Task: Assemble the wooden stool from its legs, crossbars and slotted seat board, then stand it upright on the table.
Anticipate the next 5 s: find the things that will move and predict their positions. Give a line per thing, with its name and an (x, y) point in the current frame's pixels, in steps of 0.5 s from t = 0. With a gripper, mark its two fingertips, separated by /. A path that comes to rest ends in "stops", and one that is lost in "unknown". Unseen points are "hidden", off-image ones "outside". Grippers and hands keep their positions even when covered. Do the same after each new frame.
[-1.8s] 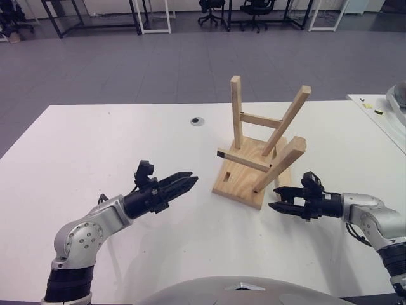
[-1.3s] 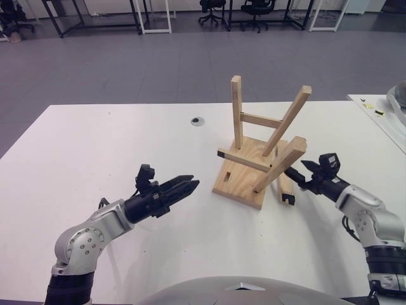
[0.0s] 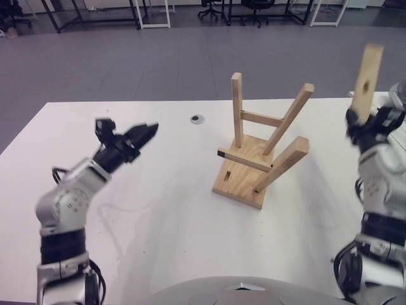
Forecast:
wooden stool leg: (366, 86) (294, 19) (255, 39) (238, 44) (213, 58) (178, 101) (191, 139) (204, 152) (204, 150) (209, 149) (209, 149)
left gripper: (159, 124)/(147, 124) (179, 0)/(157, 0) (188, 0)/(166, 0) (198, 0)/(182, 0) (189, 16)/(180, 13) (177, 73)/(174, 62) (194, 129)/(194, 113) (202, 147)/(206, 129) (204, 142)/(208, 126) (210, 141)/(215, 125) (210, 142)/(216, 126)
right gripper: (351, 111)/(370, 111) (290, 21)/(305, 16) (267, 65)/(275, 51) (266, 86)/(271, 71) (272, 68)/(275, 58) (271, 36)/(276, 34) (268, 36)/(273, 34) (261, 40)/(266, 37) stops

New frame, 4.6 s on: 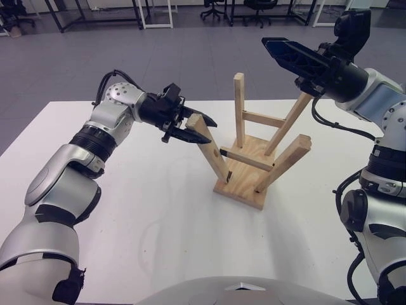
wooden stool frame: (261, 150) (261, 149) (260, 148) (261, 150) (262, 155) (268, 160) (277, 165) (285, 170) (291, 169) stops
wooden stool leg: (210, 149) (209, 149) (203, 147) (206, 149) (209, 154) (213, 159) (221, 163) (231, 165) (239, 165) (242, 163) (245, 163)
left gripper: (211, 141)/(217, 125) (210, 142)/(215, 126) (201, 141)/(205, 125) (203, 143)/(208, 127) (207, 144)/(212, 130) (210, 150)/(215, 135) (219, 155)/(225, 140) (230, 158)/(237, 144) (240, 161)/(246, 146) (242, 159)/(248, 146) (249, 158)/(254, 145)
right gripper: (261, 41)/(266, 38) (259, 39)/(264, 36) (259, 40)/(263, 38) (260, 37)/(264, 35) (245, 75)/(249, 62) (234, 114)/(240, 90) (233, 119)/(242, 93) (235, 113)/(245, 87) (246, 97)/(259, 71) (251, 112)/(265, 91) (251, 109)/(266, 88)

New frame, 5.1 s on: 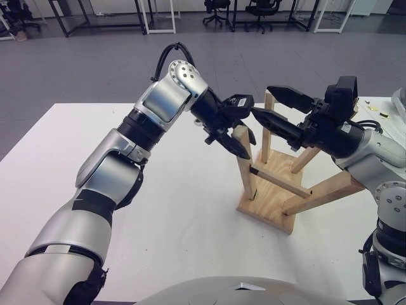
wooden stool frame: (292, 168) (298, 170) (296, 168) (301, 168) (306, 168) (310, 168) (299, 163) (288, 158) (292, 157) (296, 157) (299, 155)
wooden stool leg: (246, 163) (256, 168) (256, 167) (262, 167) (268, 167) (274, 167) (260, 159) (247, 150) (252, 152) (256, 154) (259, 154)
left gripper: (250, 158)/(256, 145) (264, 165)/(267, 151) (261, 166)/(265, 151) (269, 173)/(271, 151) (276, 180)/(278, 151) (283, 186)/(284, 151) (245, 118)/(229, 98) (206, 50)/(174, 44) (207, 56)/(174, 53) (207, 63)/(175, 61) (235, 47)/(201, 54)
right gripper: (251, 109)/(266, 88) (256, 100)/(272, 80) (259, 93)/(277, 76) (261, 92)/(278, 76) (262, 91)/(279, 76) (263, 90)/(280, 76) (256, 80)/(281, 63) (249, 71)/(282, 50) (257, 102)/(285, 81) (264, 133)/(287, 112) (296, 93)/(326, 78)

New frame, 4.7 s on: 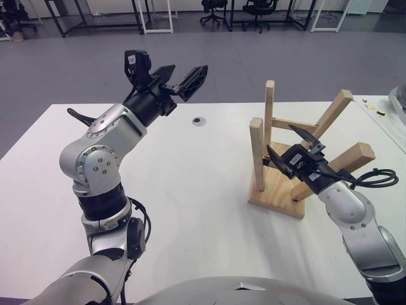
wooden stool frame: (298, 156) (299, 154) (300, 153) (300, 154) (285, 153) (254, 154) (246, 157) (248, 158) (250, 163) (247, 155) (271, 176)
wooden stool leg: (258, 154) (260, 154) (261, 154) (261, 154) (246, 155) (212, 158) (205, 160) (206, 163) (206, 165) (208, 158) (226, 166)
left gripper: (207, 65)/(175, 65) (253, 34)/(218, 47) (296, 14)/(252, 28) (281, 13)/(232, 19) (221, 18)/(182, 20) (208, 24)/(175, 10) (233, 103)/(208, 80) (259, 85)/(231, 62) (248, 105)/(223, 89) (246, 91)/(213, 82) (200, 131)/(164, 125)
right gripper: (267, 145)/(289, 125) (315, 58)/(351, 47) (352, 13)/(395, 5) (343, 79)/(376, 71) (305, 138)/(324, 131) (291, 71)/(308, 65) (264, 109)/(275, 98) (273, 101)/(280, 95) (272, 126)/(278, 123) (290, 114)/(304, 115) (299, 137)/(327, 137)

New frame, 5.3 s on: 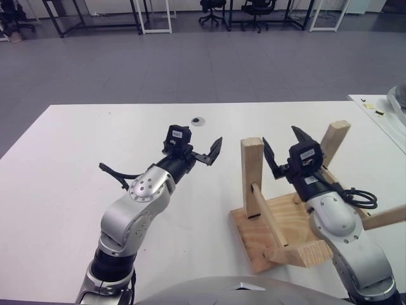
wooden stool frame: (305, 207) (314, 210) (307, 207) (304, 206) (288, 200) (260, 182) (244, 156) (242, 154) (238, 152) (228, 148) (227, 150)
wooden stool leg: (252, 178) (268, 182) (262, 181) (259, 180) (239, 176) (214, 160) (205, 128) (203, 128) (202, 125) (194, 123) (193, 145)
left gripper: (222, 137)/(188, 127) (206, 125)/(171, 116) (205, 126)/(171, 121) (208, 141)/(176, 133) (211, 214)/(190, 187) (213, 257)/(198, 221) (200, 247)/(182, 215) (170, 195)/(153, 179) (181, 191)/(174, 183) (182, 190)/(181, 188) (177, 172)/(176, 170)
right gripper: (263, 137)/(292, 126) outside outside (332, 191)/(340, 176) (310, 232)/(312, 209) (261, 246)/(258, 225) (227, 202)/(232, 189) (294, 194)/(301, 185) (280, 187)/(284, 183) (269, 183)/(271, 181) (276, 170)/(279, 168)

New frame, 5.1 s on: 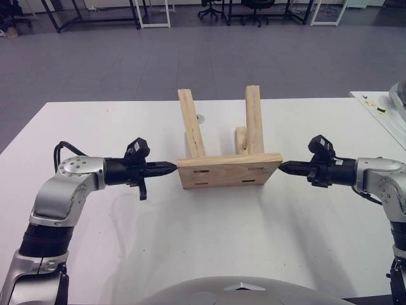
wooden stool frame: (227, 151) (212, 157) (213, 156) (213, 156) (213, 156) (211, 155) (211, 150) (215, 125) (220, 99) (218, 86) (218, 92)
wooden stool leg: (193, 150) (185, 154) (186, 152) (186, 152) (185, 152) (185, 152) (185, 150) (187, 138) (190, 126) (195, 117) (203, 123)
left gripper: (177, 168)/(175, 165) (171, 207)/(171, 196) (161, 198)/(160, 180) (162, 194)/(160, 171) (171, 193)/(166, 168) (175, 190)/(169, 169) (179, 178)/(173, 162) (185, 129)/(179, 123) (190, 80)/(185, 84) (191, 53)/(185, 63) (184, 56)/(175, 67)
right gripper: (278, 167)/(281, 165) (269, 175)/(271, 168) (265, 179)/(268, 168) (262, 188)/(264, 175) (256, 187)/(259, 175) (249, 185)/(254, 173) (246, 175)/(252, 164) (254, 130)/(258, 127) (261, 85)/(265, 89) (265, 67)/(268, 75) (267, 75)/(275, 90)

